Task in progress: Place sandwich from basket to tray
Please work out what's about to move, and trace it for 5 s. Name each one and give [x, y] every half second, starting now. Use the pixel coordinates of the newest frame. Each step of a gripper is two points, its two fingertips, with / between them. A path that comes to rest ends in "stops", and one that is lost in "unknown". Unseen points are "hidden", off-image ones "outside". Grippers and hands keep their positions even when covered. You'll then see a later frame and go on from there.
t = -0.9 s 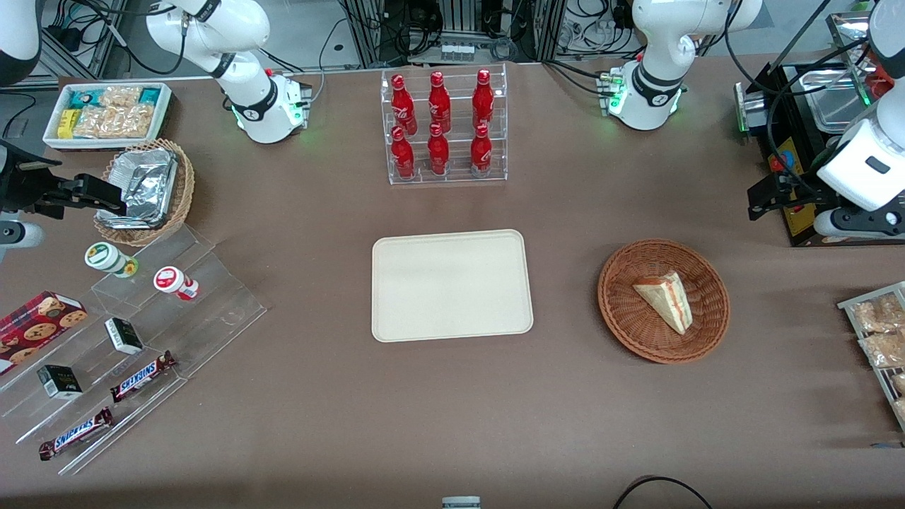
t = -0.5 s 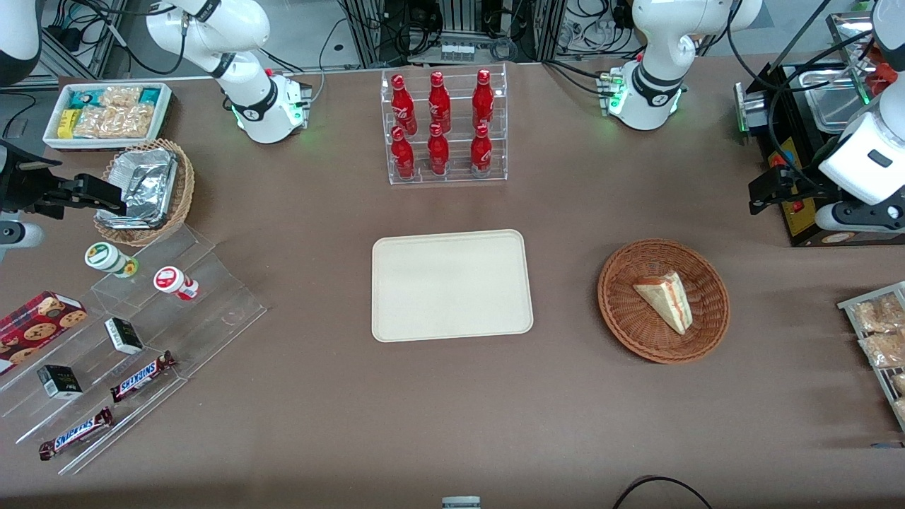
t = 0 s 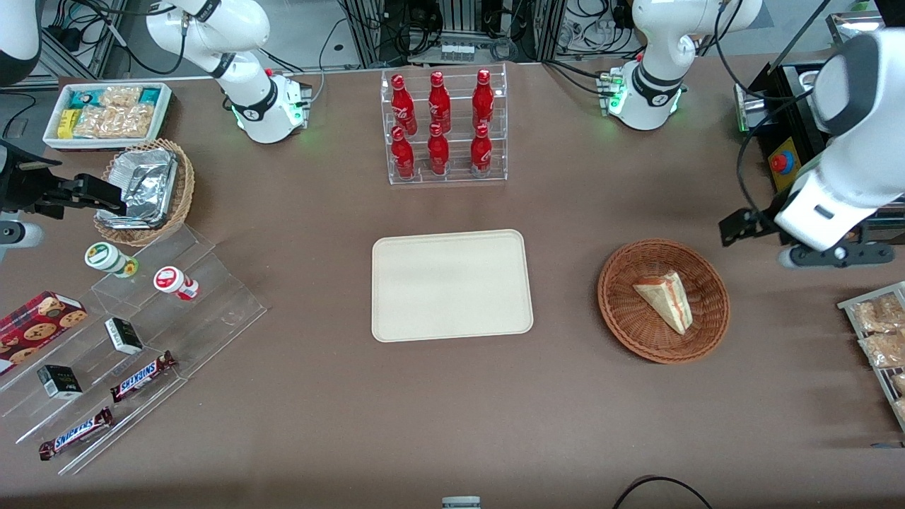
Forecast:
triangular sandwich: [667, 300] [667, 300] [667, 300] [667, 300] [668, 299] [674, 293] [629, 294] [553, 299] [485, 301] [456, 295] [451, 295]
gripper: [727, 240]/[780, 238] [682, 272]/[722, 259] [668, 280]/[702, 264] [656, 293]/[687, 276] [655, 295]/[675, 284] [664, 286]/[674, 281] [662, 279]/[669, 276] [540, 276]/[549, 275] [476, 281]/[484, 280] [450, 278]/[457, 278] [448, 280]/[455, 280]

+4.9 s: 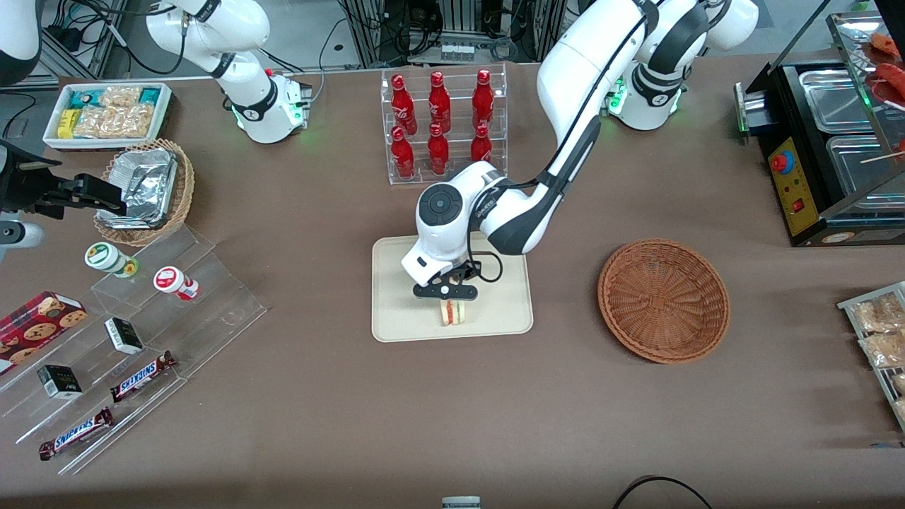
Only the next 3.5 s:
gripper: [449, 280]/[456, 280] [440, 274]/[454, 275] [428, 274]/[467, 275] [479, 261]/[526, 254] [597, 246]/[650, 242] [680, 235]/[735, 237] [717, 215]/[773, 218] [719, 220]/[775, 223]

